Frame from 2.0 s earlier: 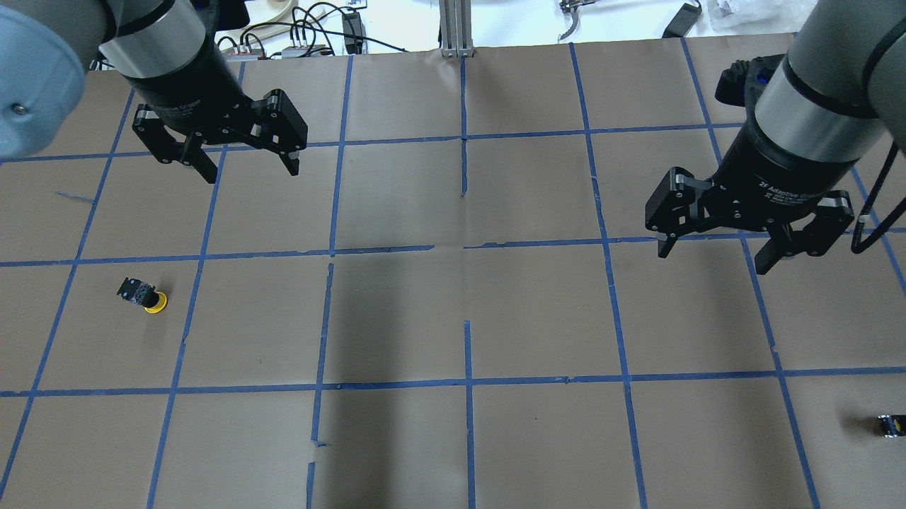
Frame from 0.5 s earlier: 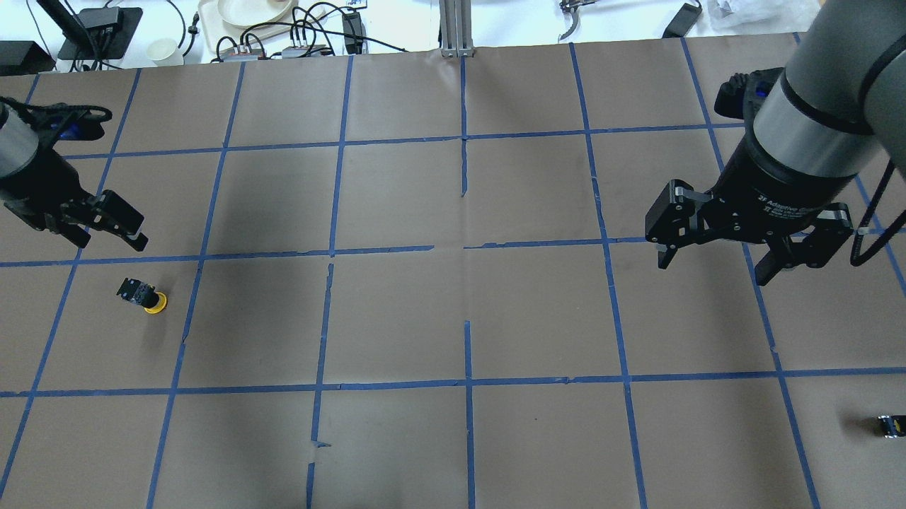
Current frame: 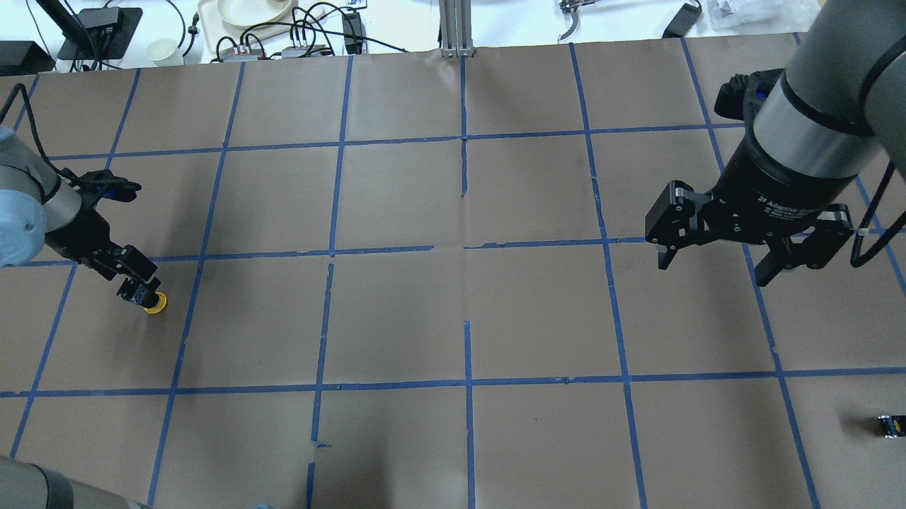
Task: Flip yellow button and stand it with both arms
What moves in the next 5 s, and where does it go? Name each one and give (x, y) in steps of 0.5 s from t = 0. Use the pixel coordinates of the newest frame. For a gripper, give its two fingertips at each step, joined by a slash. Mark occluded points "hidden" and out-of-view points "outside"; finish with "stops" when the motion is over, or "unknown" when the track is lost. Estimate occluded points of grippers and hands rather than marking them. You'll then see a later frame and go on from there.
yellow push button: (143, 296) (146, 292) (174, 270) (299, 239) (422, 204) (518, 168) (561, 155) (553, 128) stops
robot's left gripper: (113, 274)/(153, 285) (121, 288)/(150, 296) (154, 263)/(167, 266) (277, 239)/(284, 241) (413, 209)/(414, 206) (521, 180)/(515, 174) (553, 176)/(544, 169) (543, 150)/(532, 143) stops
robot's right gripper: (666, 264)/(756, 280) (666, 266)/(756, 282) (664, 270)/(753, 287) (656, 241)/(741, 260) (624, 148)/(690, 190) (582, 89)/(628, 153) (570, 75)/(609, 146) (574, 105)/(616, 172) (561, 91)/(600, 162) (548, 94)/(585, 161) (542, 99)/(577, 162)

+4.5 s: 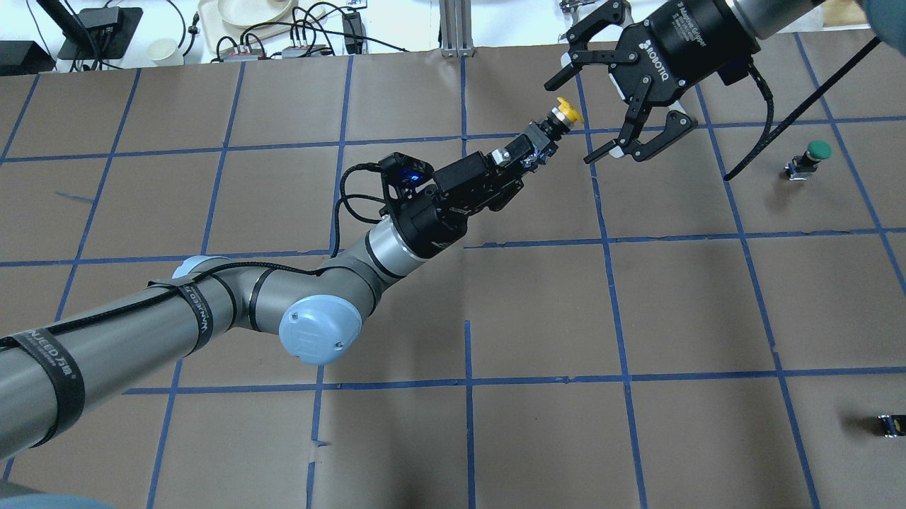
yellow push button: (552, 124) (553, 127) (553, 129) (581, 131) (632, 133) (697, 150) (788, 184) (853, 218) (866, 248) (854, 255) (850, 261)
robot's left gripper: (542, 148)/(532, 141) (543, 148)/(533, 141) (544, 148)/(533, 141) (547, 153)/(517, 136) (561, 163)/(544, 139) (539, 174)/(561, 138) (466, 131)/(519, 94) (305, 166)/(374, 151) (231, 164)/(304, 151) (221, 173)/(296, 160) (221, 175)/(296, 163)
robot's right gripper: (548, 94)/(585, 161) (542, 99)/(577, 162) (549, 115)/(566, 147) (553, 113)/(569, 143) (610, 88)/(628, 118) (681, 131)/(708, 151) (784, 167)/(814, 174) (853, 208)/(879, 207) (862, 241)/(887, 237) (847, 245)/(870, 242) (845, 254)/(867, 252)

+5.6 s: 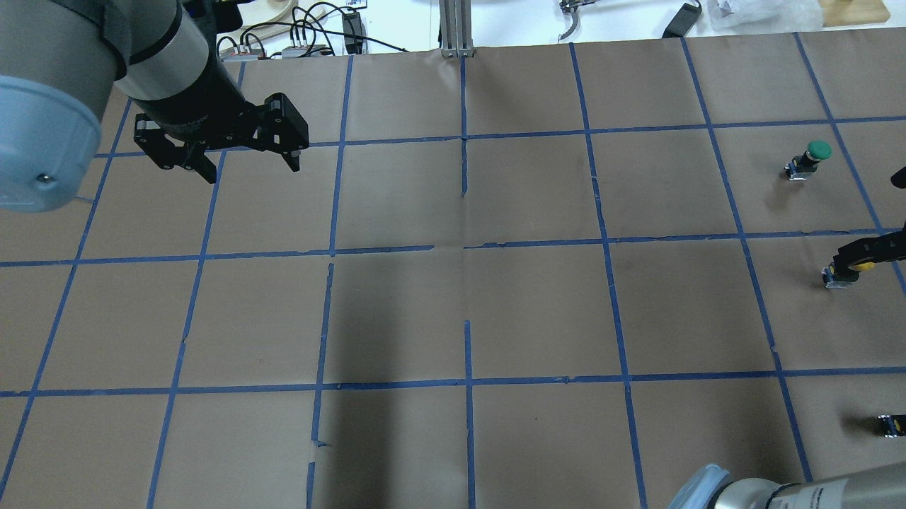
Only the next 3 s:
robot's left gripper: (219, 176)/(294, 165) (217, 176)/(293, 165) (210, 177)/(287, 166) (200, 178)/(279, 168) (194, 178)/(273, 170) (196, 182)/(274, 175) (204, 185)/(280, 174)
robot's right gripper: (843, 261)/(865, 259) (844, 263)/(867, 261) (840, 266)/(877, 263) (875, 257)/outside (887, 221)/outside (799, 200)/(869, 198) (745, 183)/(819, 188)

